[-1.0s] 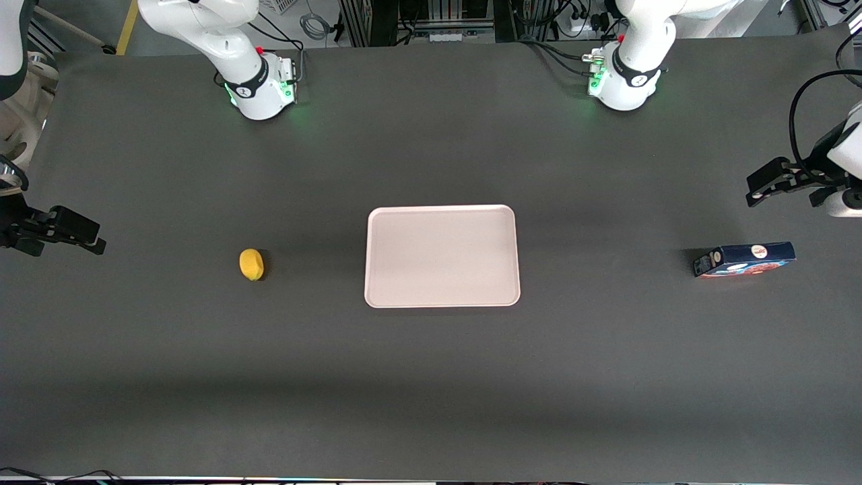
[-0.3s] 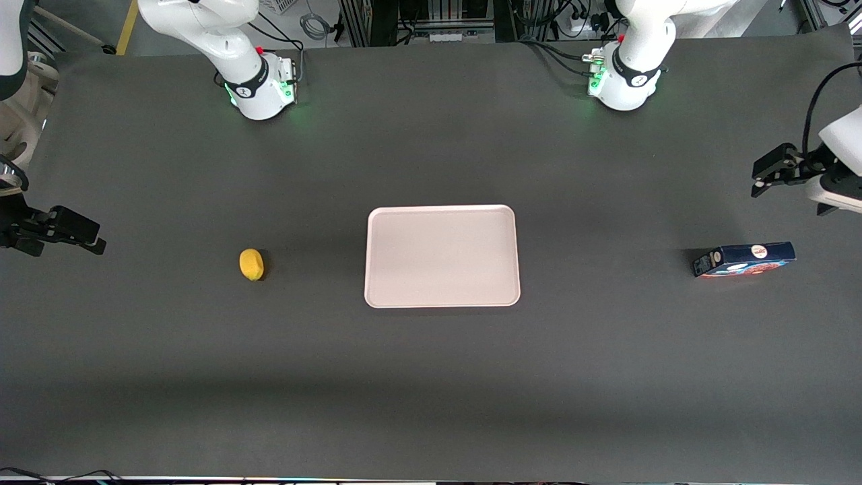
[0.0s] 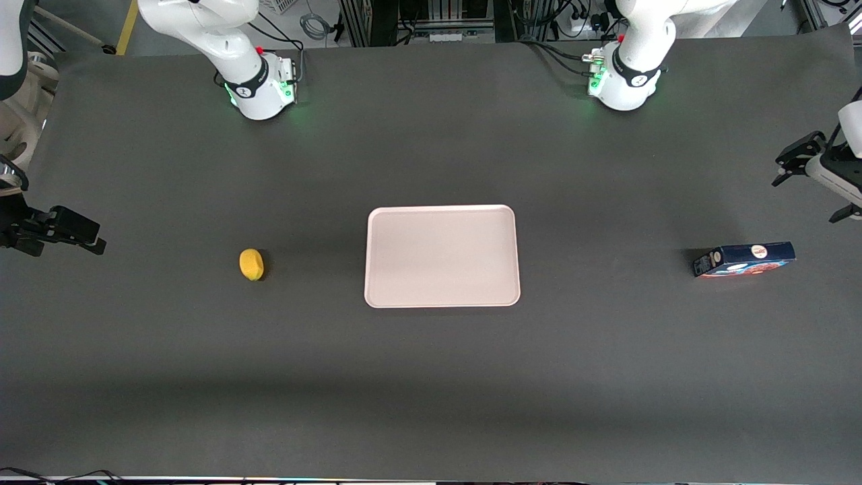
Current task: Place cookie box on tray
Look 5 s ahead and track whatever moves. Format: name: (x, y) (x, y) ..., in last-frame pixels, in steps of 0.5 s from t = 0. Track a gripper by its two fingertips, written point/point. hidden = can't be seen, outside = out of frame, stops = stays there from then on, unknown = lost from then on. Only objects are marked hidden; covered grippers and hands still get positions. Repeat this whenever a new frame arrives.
right gripper: (774, 183)/(778, 160) (820, 245)/(785, 202) (796, 248)/(766, 209) (784, 256)/(756, 218) (773, 264)/(748, 229) (765, 269)/(741, 237) (761, 271)/(738, 241) (757, 271)/(739, 244) (753, 268)/(742, 248) (753, 268)/(742, 248) (743, 265)/(731, 245)

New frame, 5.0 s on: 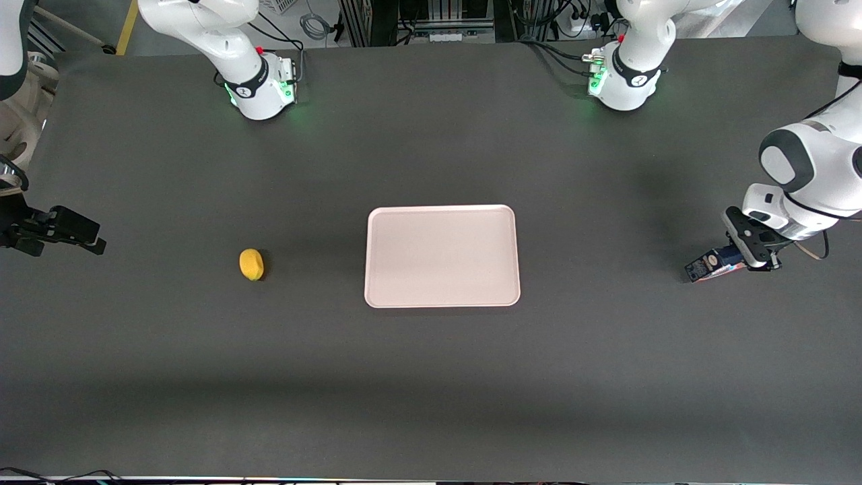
dark blue cookie box: (730, 259) (690, 257) (626, 246) (550, 237) (509, 237) (497, 244) stops
right gripper: (743, 265)/(731, 245) (704, 260)/(691, 243) (640, 247)/(623, 233) (561, 236)/(542, 228) (520, 236)/(499, 233) (507, 244)/(486, 243) (505, 247)/(483, 247) (506, 249)/(482, 249) (516, 249)/(484, 249) (544, 248)/(513, 245) (661, 229)/(655, 206)

